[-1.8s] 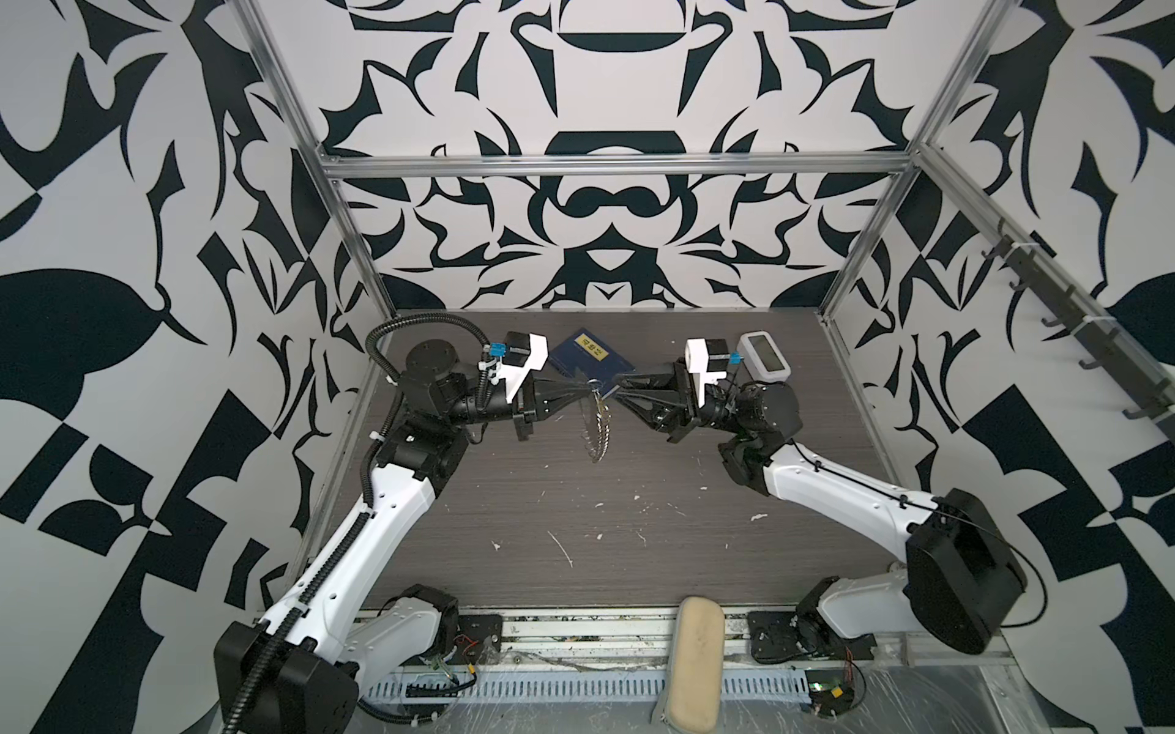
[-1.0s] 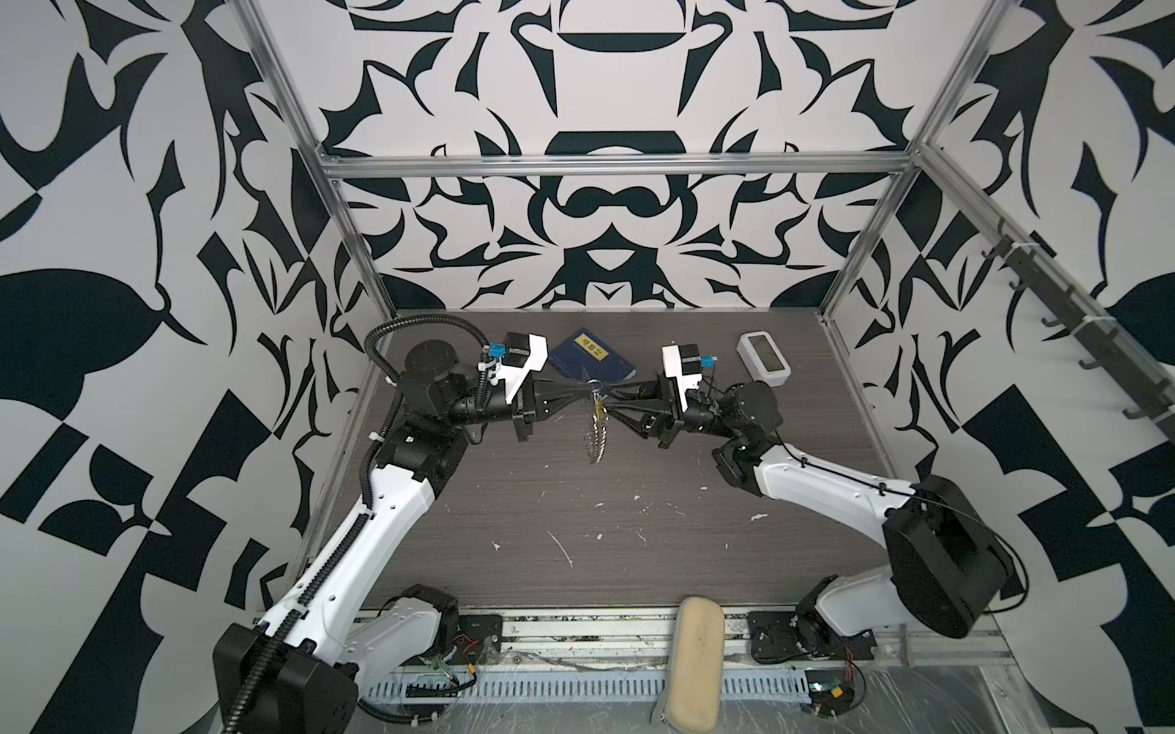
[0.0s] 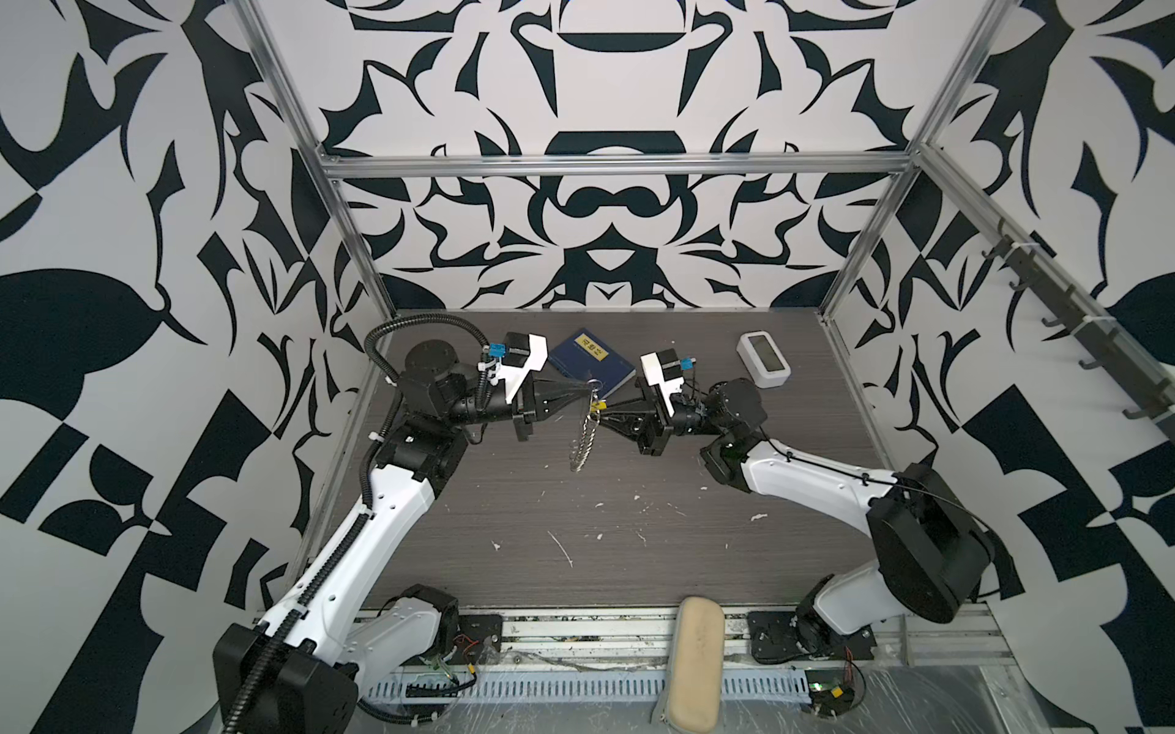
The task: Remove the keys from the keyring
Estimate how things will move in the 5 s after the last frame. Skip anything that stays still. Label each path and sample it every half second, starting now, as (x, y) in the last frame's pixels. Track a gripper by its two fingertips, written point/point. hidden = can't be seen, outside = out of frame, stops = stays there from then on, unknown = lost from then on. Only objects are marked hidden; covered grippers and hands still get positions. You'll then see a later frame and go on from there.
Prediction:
robot's right gripper: (591, 416)/(591, 415) (607, 411)/(607, 410) (607, 419)/(607, 417) (604, 414)/(605, 413) (605, 398)/(605, 397) (605, 391)/(605, 390) (603, 387)/(603, 386) stops

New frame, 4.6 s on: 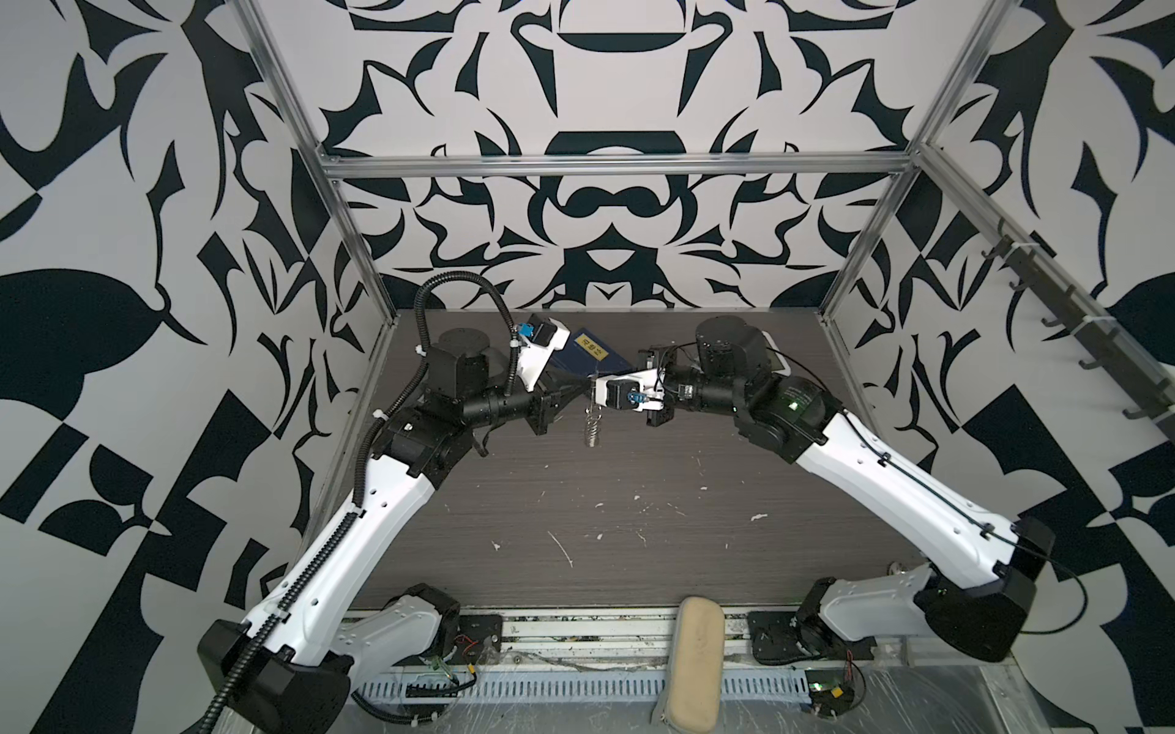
keyring with metal chain: (593, 413) (596, 413) (599, 413) (602, 412) (605, 411) (609, 409) (608, 388) (606, 361) (613, 365) (618, 364) (610, 350)
robot's left gripper: (587, 381)/(587, 381) (588, 386)/(588, 386) (591, 388)/(591, 388) (594, 382)/(594, 382) (595, 383)/(595, 383) (597, 371)/(597, 371) (606, 329)/(606, 329) (604, 325)/(604, 325) stops
robot's right gripper: (599, 379)/(599, 378) (598, 382)/(598, 381) (603, 378)/(603, 377) (601, 373)/(600, 371) (595, 373)/(595, 372) (596, 359)/(596, 358) (606, 315)/(606, 314) (605, 312)/(606, 301) (607, 311)/(609, 295) (608, 297)/(611, 282) (604, 299)/(607, 283)

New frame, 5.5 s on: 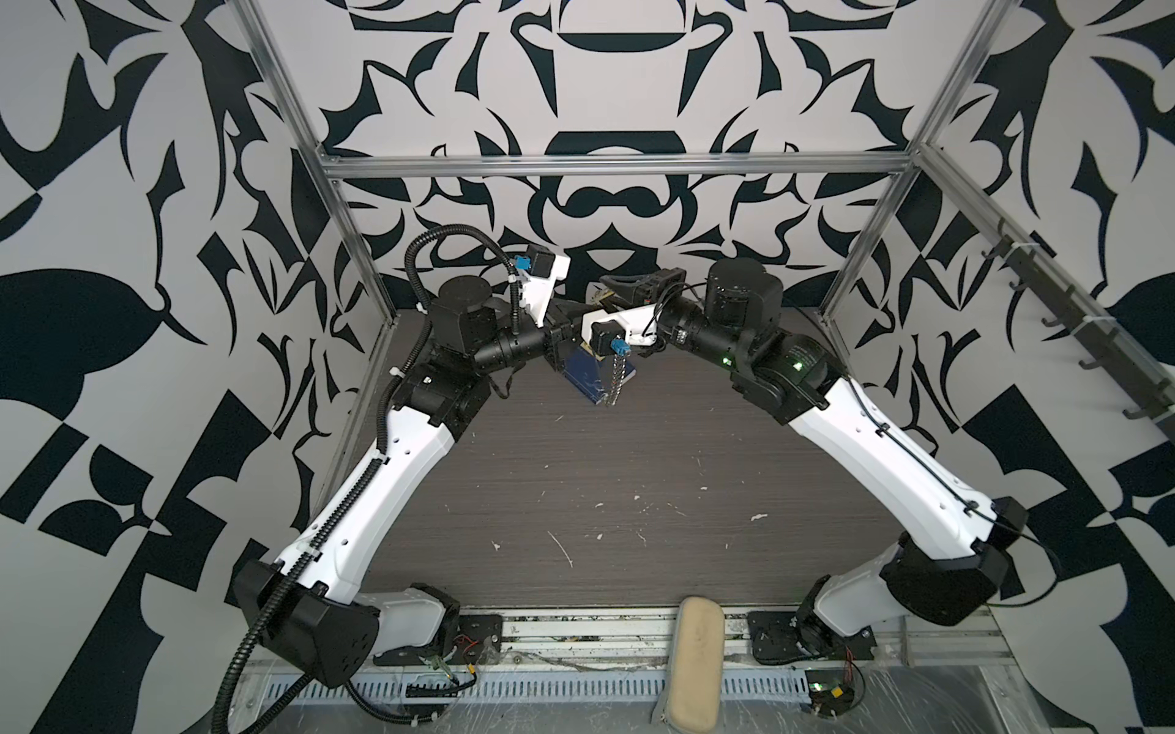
yellow-capped key: (606, 297) (602, 299) (614, 316) (618, 332) (615, 332) (615, 328) (624, 314) (624, 312) (620, 323) (618, 347) (609, 355)
robot's right gripper: (599, 296)/(601, 280) (595, 299)/(597, 281) (608, 296)/(612, 275) (632, 336)/(644, 309) (619, 337)/(637, 313) (605, 332)/(623, 311) (623, 323)/(625, 320) (624, 320)/(624, 320) (622, 322)/(622, 322) (627, 357)/(627, 357) (619, 354)/(619, 354)

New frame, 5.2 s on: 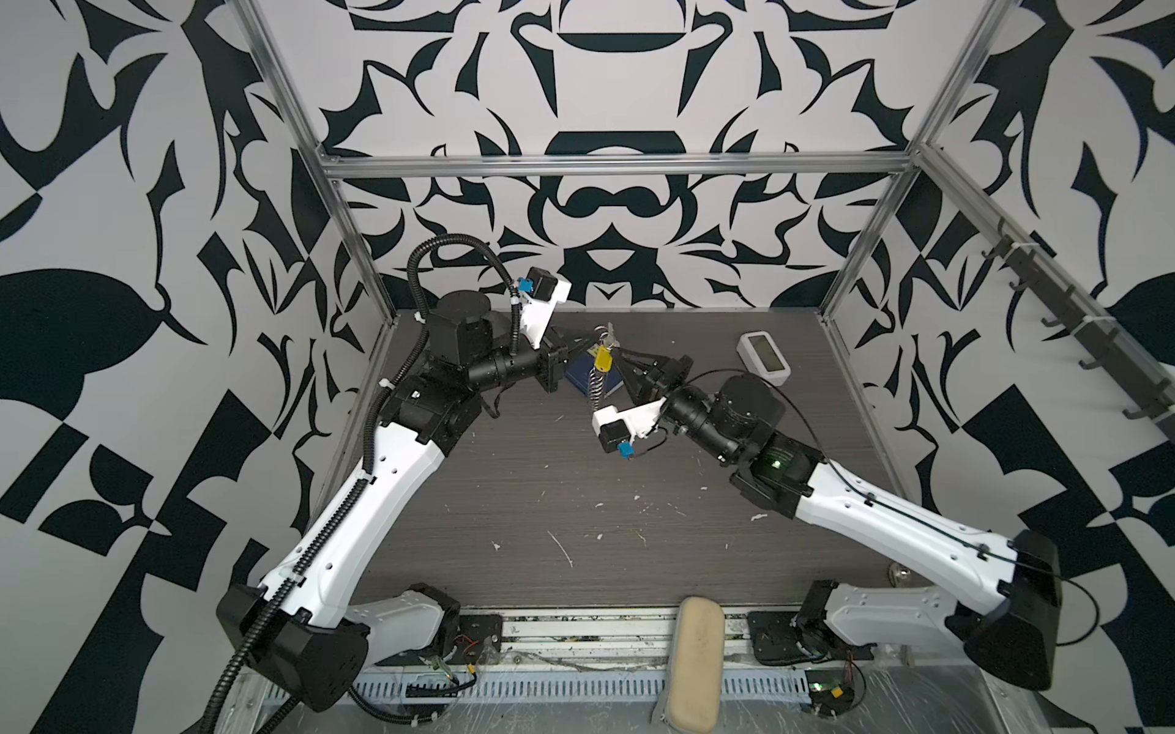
keyring with metal chain: (599, 373) (593, 371) (606, 374) (609, 386) (613, 406) (612, 444) (613, 438) stops
yellow-capped key: (604, 354) (602, 350) (616, 348) (607, 355) (611, 379) (618, 423) stops
robot's left gripper: (596, 335)/(596, 335) (594, 333)/(594, 333) (599, 337)/(599, 337) (595, 339)/(595, 339) (602, 368)/(602, 368) (605, 407)/(605, 407) stops
robot's right gripper: (612, 353)/(612, 353) (611, 347)/(611, 347) (632, 354)/(632, 354) (635, 382)/(645, 358) (646, 370)/(654, 348) (633, 412)/(637, 391) (629, 418)/(636, 393) (626, 411)/(632, 386) (616, 411)/(621, 387) (610, 409)/(613, 396) (614, 421)/(618, 401)

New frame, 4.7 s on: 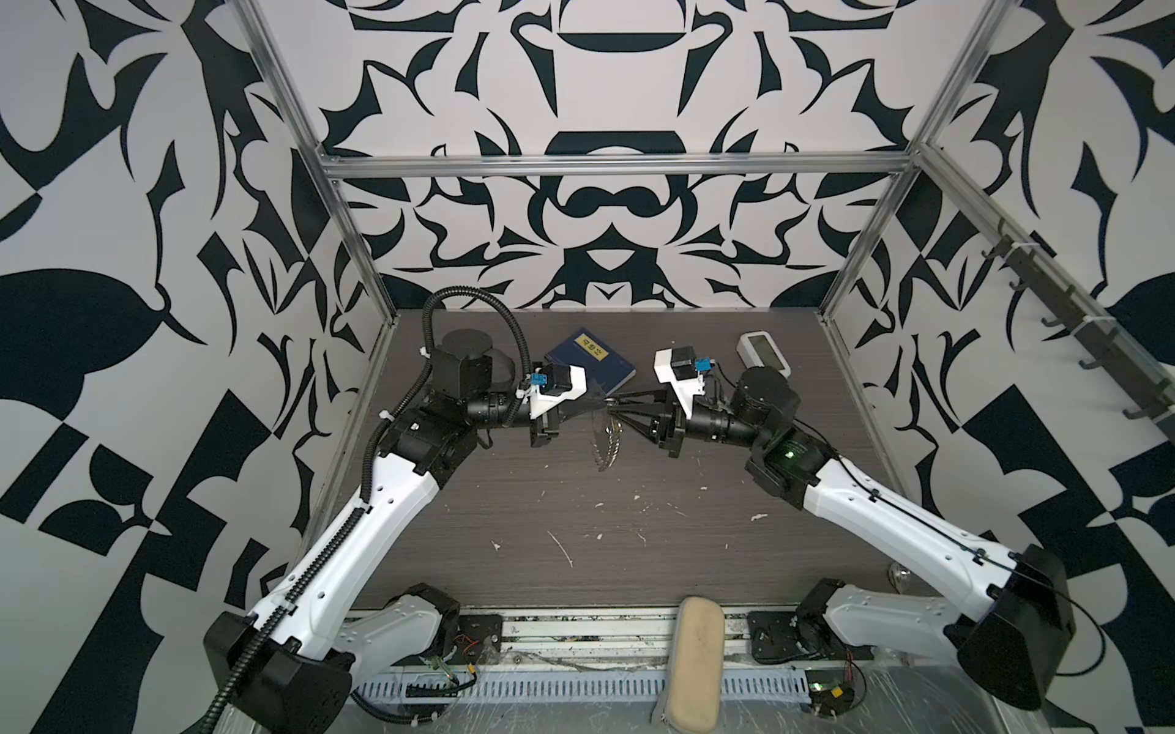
keyring with metal chain: (608, 435) (608, 435) (607, 436) (603, 441) (607, 446) (607, 454) (606, 463) stops
yellow-capped key: (615, 420) (614, 419) (613, 419) (610, 421) (610, 428) (610, 435) (611, 443) stops
robot's left gripper: (603, 402)/(603, 402) (603, 401)/(603, 401) (603, 401)/(603, 401) (602, 402)/(602, 402) (601, 408)/(601, 408) (601, 421)/(601, 421) stops
robot's right gripper: (611, 409)/(613, 399) (616, 427)/(619, 408) (615, 429)/(618, 409) (614, 410)/(614, 410) (619, 417)/(622, 400) (622, 428)/(622, 408) (624, 435)/(622, 414) (615, 436)/(613, 427) (617, 431)/(617, 431) stops

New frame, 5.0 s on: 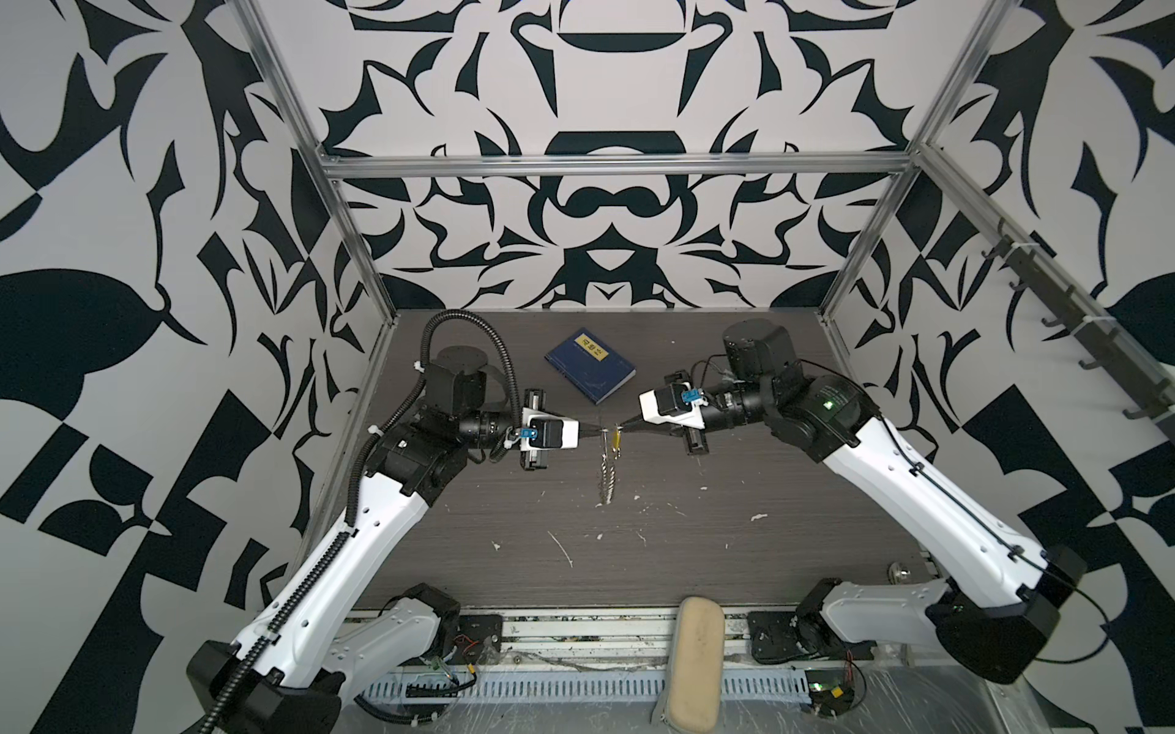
keyring with metal chain: (608, 466) (608, 454) (604, 451) (604, 451) (608, 422) (609, 401) (610, 392) (611, 389) (617, 378) stops
yellow-capped key: (617, 442) (618, 430) (615, 426) (613, 428) (617, 398) (623, 377) (624, 371) (621, 371) (633, 345) stops
robot's left gripper: (598, 429)/(598, 429) (599, 415)/(599, 415) (599, 416)/(599, 416) (598, 417)/(598, 417) (601, 387)/(601, 387) (608, 360)/(608, 360) (613, 354)/(613, 354) stops
robot's right gripper: (625, 426)/(625, 426) (625, 415)/(625, 415) (620, 416)/(620, 416) (612, 415)/(612, 415) (610, 389)/(610, 389) (614, 363)/(614, 363) (616, 362)/(618, 357) (610, 379)/(614, 362) (620, 403)/(624, 375) (643, 384)/(653, 358) (633, 370)/(644, 347)

